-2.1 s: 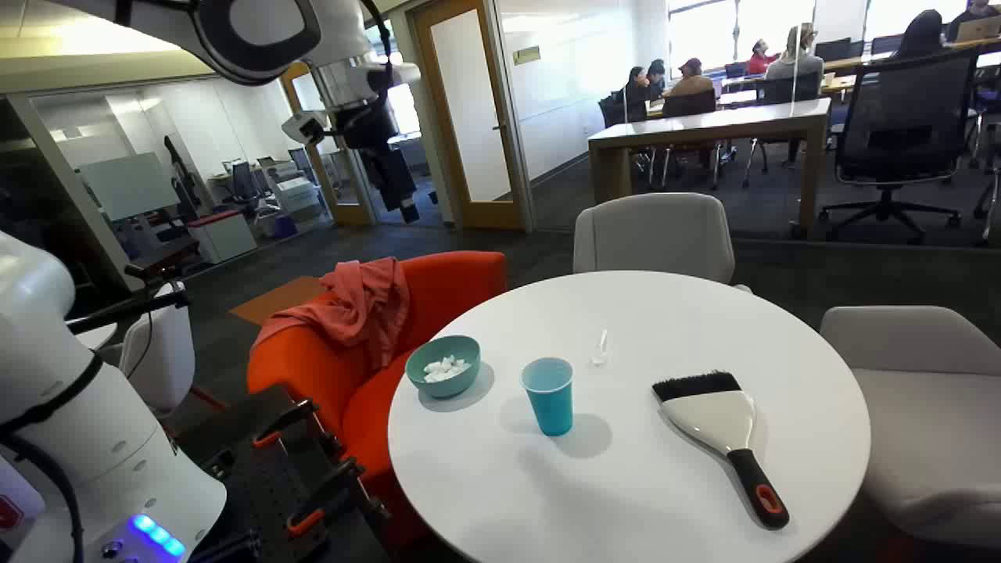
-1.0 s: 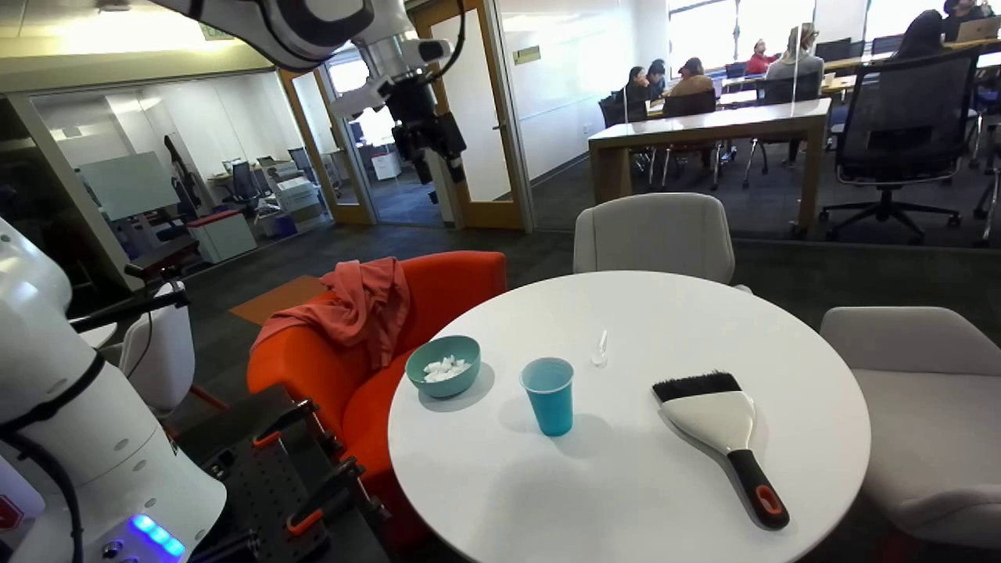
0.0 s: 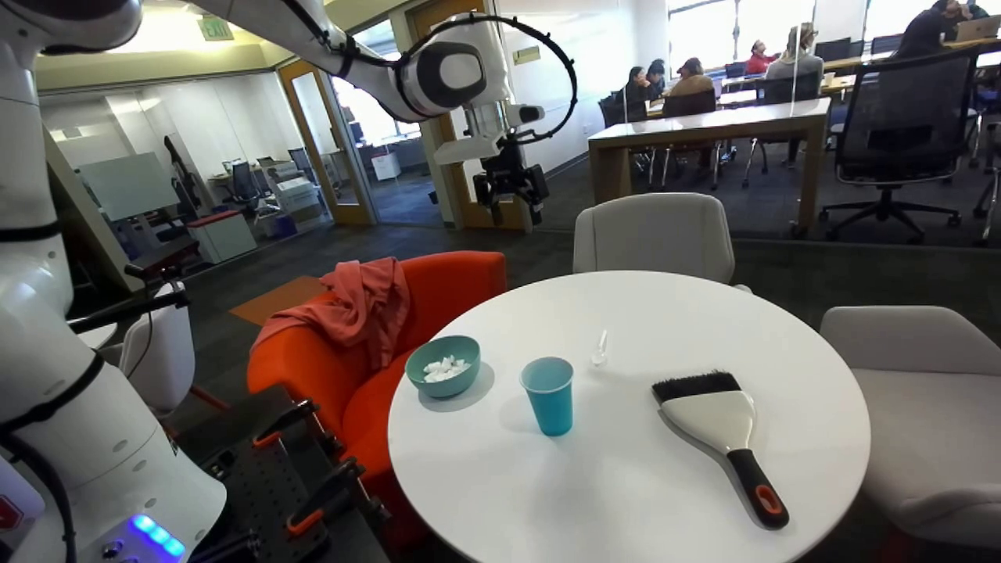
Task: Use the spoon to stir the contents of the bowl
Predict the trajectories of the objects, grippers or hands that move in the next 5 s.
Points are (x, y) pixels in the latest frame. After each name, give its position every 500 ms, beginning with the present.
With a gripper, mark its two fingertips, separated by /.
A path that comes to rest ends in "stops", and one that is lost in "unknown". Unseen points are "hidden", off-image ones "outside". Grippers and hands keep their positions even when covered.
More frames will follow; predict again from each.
gripper: (538, 223)/(502, 224) (563, 252)/(527, 249) (600, 287)/(563, 282) (614, 306)/(578, 303) (615, 320)/(579, 318) (615, 320)/(579, 318) (614, 322)/(579, 323) (616, 322)/(581, 325) (618, 328)/(582, 330) (619, 333)/(587, 335) (609, 336)/(598, 337)

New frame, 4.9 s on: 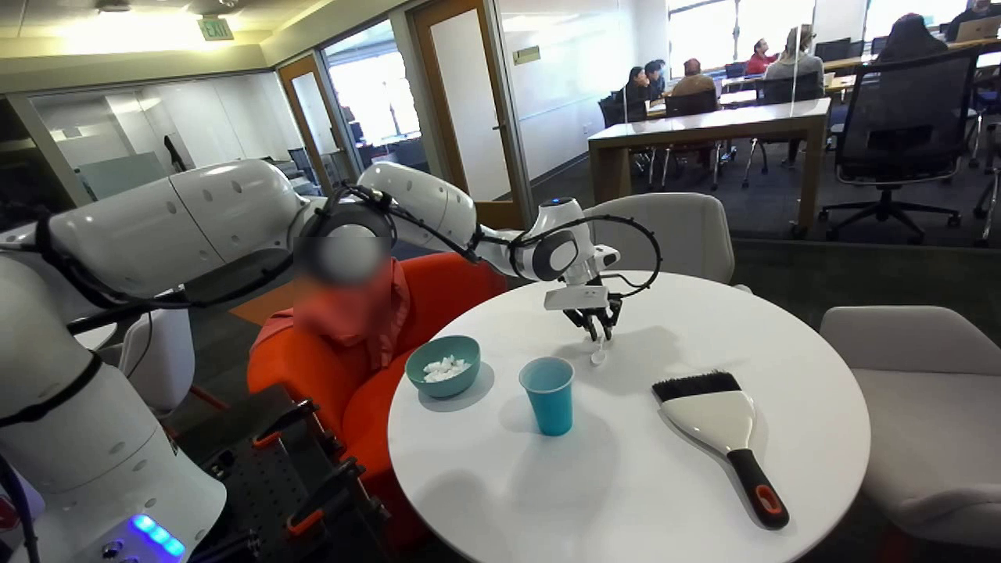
white plastic spoon: (601, 347) (596, 346) (598, 327) (594, 311) (585, 308) (578, 303) (563, 287) (528, 278) (504, 280) (502, 280) (490, 282)
gripper: (611, 336)/(597, 337) (605, 336)/(601, 337) (605, 318)/(601, 318) (601, 299)/(597, 300) (586, 298)/(582, 298) (584, 300)/(580, 300) (567, 268)/(563, 269) (530, 253)/(526, 254) (505, 259)/(501, 260) (505, 258)/(500, 258) (487, 249)/(483, 250)

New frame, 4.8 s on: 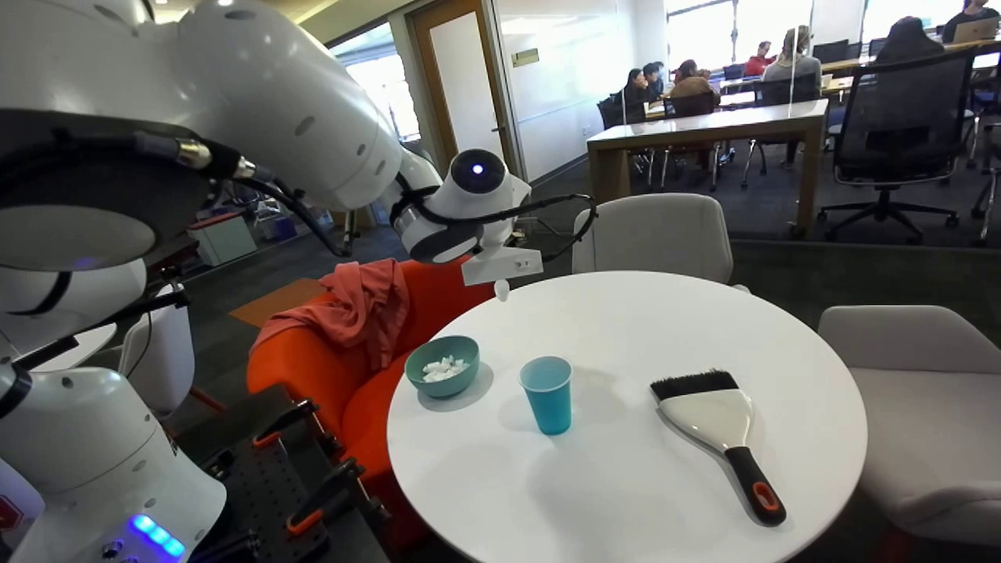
white plastic spoon: (500, 280) (473, 286) (446, 292) (430, 304) (435, 308) (451, 320) (435, 299) (409, 276) (382, 267) (379, 267) (384, 256)
gripper: (500, 256)/(496, 257) (460, 244)/(455, 245) (446, 270)/(441, 271) (426, 282)/(421, 283) (426, 285)/(422, 286) (444, 296)/(440, 298) (430, 290)/(426, 291) (406, 257)/(402, 258) (371, 262)/(367, 264) (371, 264)/(367, 266) (386, 241)/(382, 242)

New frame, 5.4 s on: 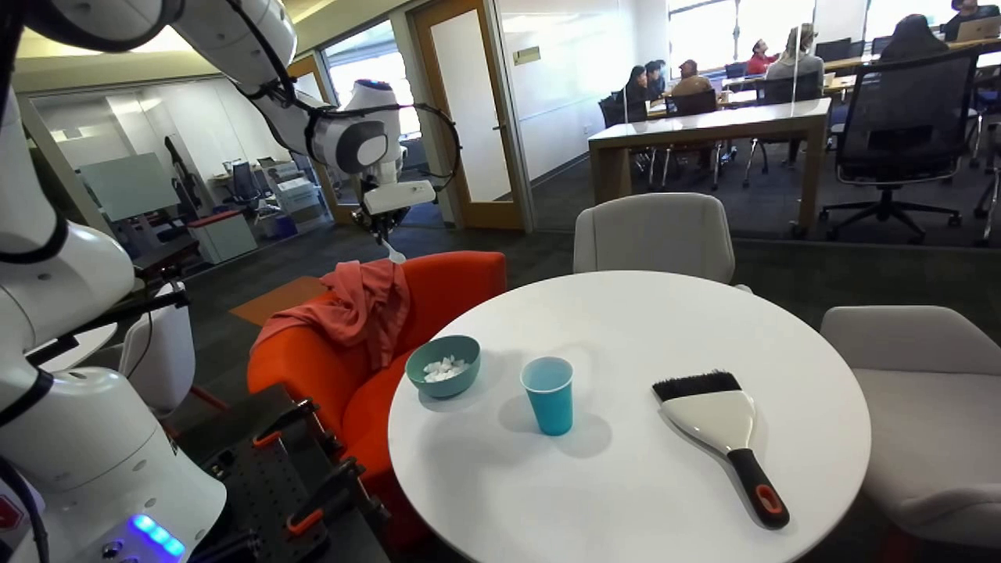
white plastic spoon: (388, 247) (399, 239) (400, 255) (401, 258) (408, 262) (412, 265) (401, 269) (390, 273) (386, 272) (395, 265) (401, 268)
gripper: (386, 241)/(382, 243) (402, 230)/(397, 231) (405, 248)/(401, 248) (409, 249)/(404, 250) (425, 243)/(421, 244) (429, 258)/(426, 260) (431, 266)/(427, 268) (410, 266)/(408, 267) (403, 265)/(402, 265) (410, 249)/(410, 250) (417, 237)/(418, 237)

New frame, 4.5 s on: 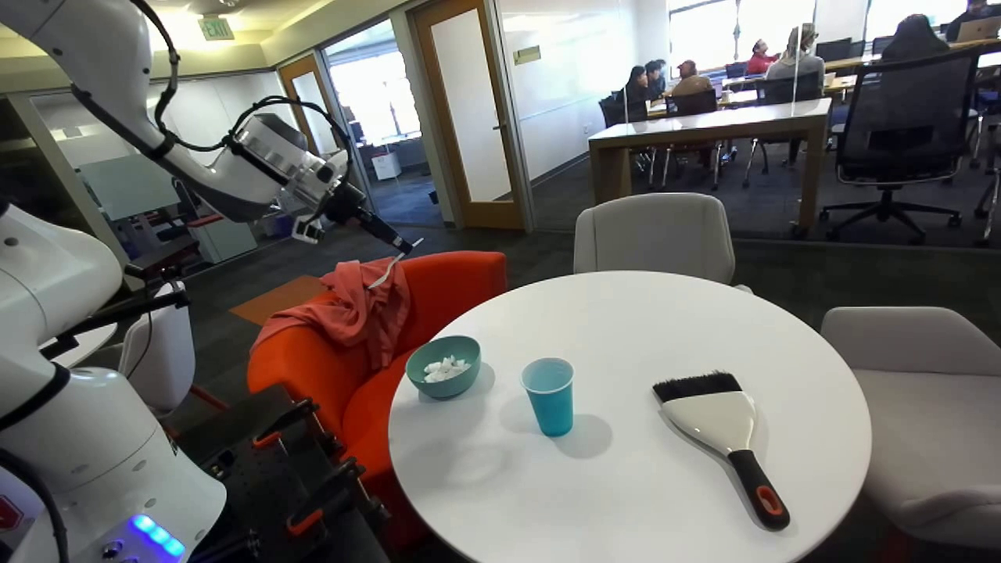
white plastic spoon: (394, 264) (401, 268) (407, 272) (406, 280) (423, 305) (431, 312) (431, 313) (437, 311) (447, 308) (447, 326) (446, 348)
gripper: (410, 250)/(410, 251) (417, 238)/(418, 237) (417, 255)/(418, 255) (414, 265)/(415, 264) (428, 292)/(430, 291) (437, 300)/(438, 298) (436, 300)/(437, 298) (443, 295)/(445, 294) (453, 290)/(455, 288) (451, 311)/(454, 309) (451, 335)/(454, 333)

